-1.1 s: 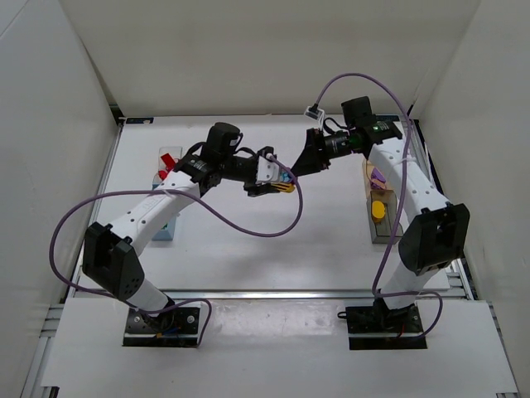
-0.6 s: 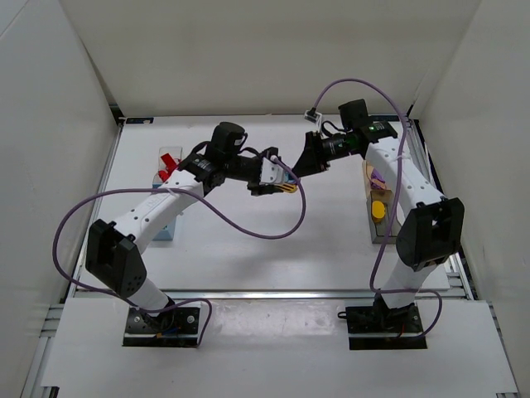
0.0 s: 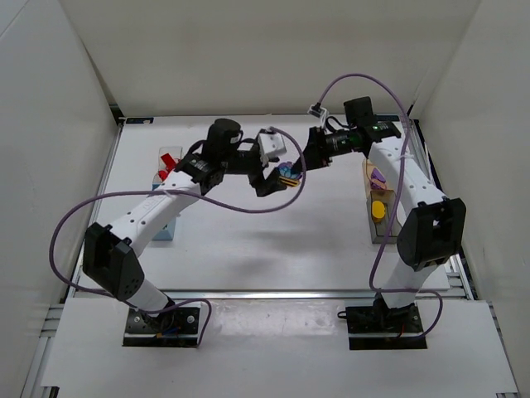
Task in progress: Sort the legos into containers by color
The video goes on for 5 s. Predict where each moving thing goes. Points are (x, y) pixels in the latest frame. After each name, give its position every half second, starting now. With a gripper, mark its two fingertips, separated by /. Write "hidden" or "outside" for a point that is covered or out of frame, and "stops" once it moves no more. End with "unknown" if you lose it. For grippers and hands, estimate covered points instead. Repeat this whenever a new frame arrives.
purple lego with blue flower print: (289, 171) (294, 149) (288, 146) (283, 149) (280, 150) (288, 142) (328, 124) (371, 145) (378, 165) stops
yellow lego with black stripes: (287, 181) (291, 159) (285, 156) (280, 159) (277, 161) (277, 164) (275, 178) (270, 179) (265, 180) (266, 177) (297, 180)
robot's left gripper: (279, 160)/(286, 185) (250, 150)/(260, 158) (267, 158)/(268, 159) (274, 160)/(273, 163) (275, 158)/(274, 160) (275, 159)/(275, 160) (272, 176)/(272, 177) (264, 174)/(269, 177) (260, 177)/(265, 180) (259, 175)/(265, 178) (287, 174)/(292, 177)
robot's right gripper: (291, 170)/(293, 169) (299, 144)/(301, 145) (288, 146)/(288, 147) (286, 147)/(286, 147) (281, 149)/(282, 149) (282, 143)/(282, 144) (324, 116)/(326, 116) (369, 146)/(377, 146) (378, 163)/(386, 163) (379, 160)/(392, 160) (379, 147)/(399, 150)

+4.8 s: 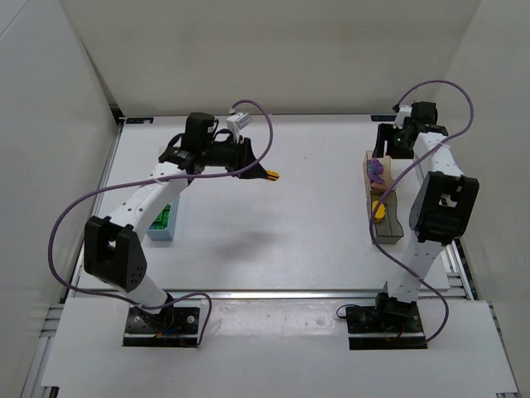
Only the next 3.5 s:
yellow lego with black stripes: (267, 174) (327, 186) (373, 207) (389, 219) (390, 222) (384, 229) stops
robot's left gripper: (263, 172)/(268, 174) (326, 178)/(330, 182) (371, 209)/(374, 213) (391, 212)/(393, 218) (384, 213)/(390, 224) (383, 192)/(391, 206) (293, 129)/(311, 138) (209, 161)/(233, 165)
robot's right gripper: (374, 156)/(392, 157) (412, 137)/(437, 140) (437, 168)/(467, 176) (426, 173)/(454, 180) (426, 173)/(454, 179) (419, 174)/(443, 180) (354, 158)/(373, 157) (312, 145)/(329, 143)

